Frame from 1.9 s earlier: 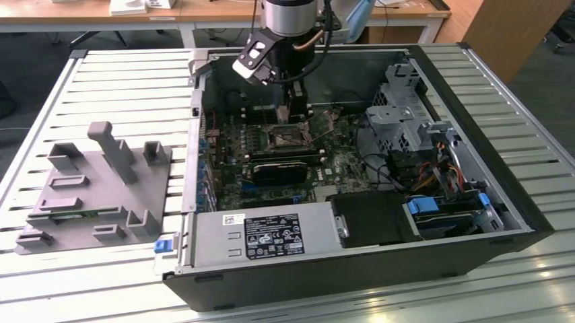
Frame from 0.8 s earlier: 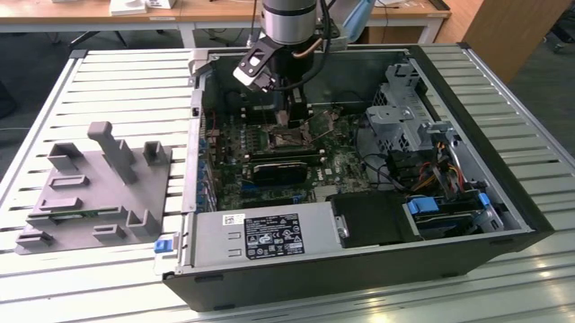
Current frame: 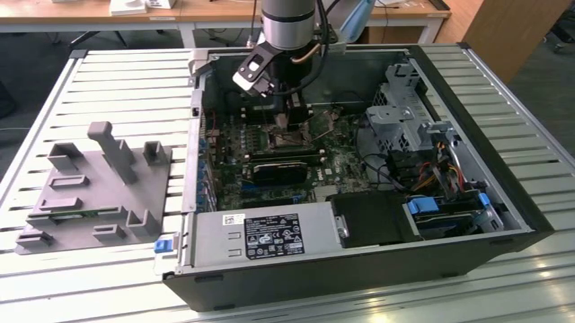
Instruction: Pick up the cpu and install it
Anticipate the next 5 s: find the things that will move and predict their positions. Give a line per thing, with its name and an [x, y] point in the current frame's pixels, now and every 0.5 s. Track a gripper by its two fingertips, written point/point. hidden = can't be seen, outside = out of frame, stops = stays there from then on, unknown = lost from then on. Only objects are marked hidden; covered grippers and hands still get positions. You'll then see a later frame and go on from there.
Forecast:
square silver CPU: [288, 121] [288, 123] [288, 125] [287, 126] [287, 128] [287, 128] [287, 129] stops
gripper: [292, 136]/[288, 120] [292, 138]/[288, 122] [292, 140]/[288, 124] [292, 142]/[288, 126] [291, 143]/[288, 128] [291, 143]/[288, 128] [291, 144]/[288, 128] [291, 145]/[288, 129] stops

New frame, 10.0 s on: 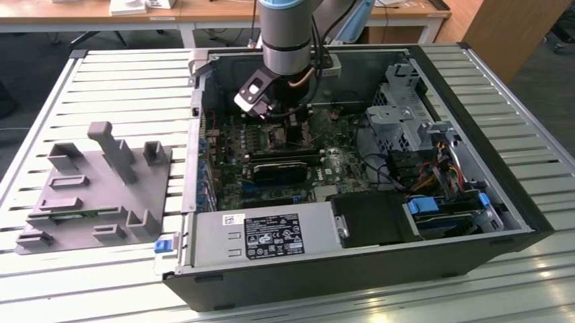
gripper: [291, 151]/[287, 134] [291, 150]/[287, 132] [291, 146]/[288, 134] [290, 142]/[288, 136] [289, 138]/[289, 138] [288, 137]/[288, 137] [288, 136]/[288, 136] [288, 134]/[288, 134] [288, 131]/[288, 131] [288, 128]/[288, 128] [288, 123]/[288, 123]

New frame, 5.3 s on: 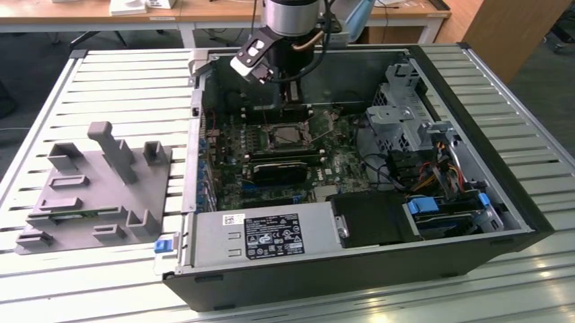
gripper: [288, 123]/[288, 122] [288, 126]/[288, 126] [291, 126]/[291, 126] [293, 126]/[293, 126] [294, 126]/[294, 126] [296, 126]/[296, 126] [296, 126]/[296, 126] [302, 126]/[302, 125] [306, 125]/[306, 125] [309, 125]/[309, 125] [311, 125]/[311, 125]

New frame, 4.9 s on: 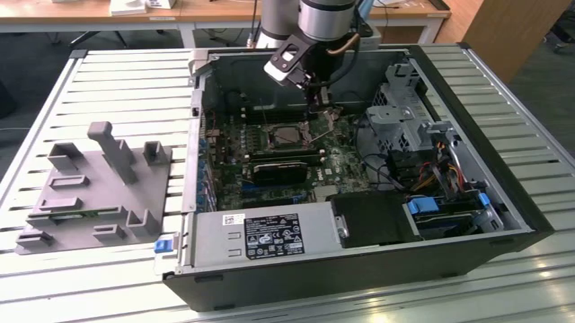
gripper: [311, 125]/[311, 125] [315, 125]/[315, 124] [319, 122]/[319, 122] [320, 122]/[320, 122] [321, 122]/[321, 122] [323, 122]/[323, 122] [325, 122]/[325, 122] [328, 122]/[328, 122] [331, 122]/[330, 121] stops

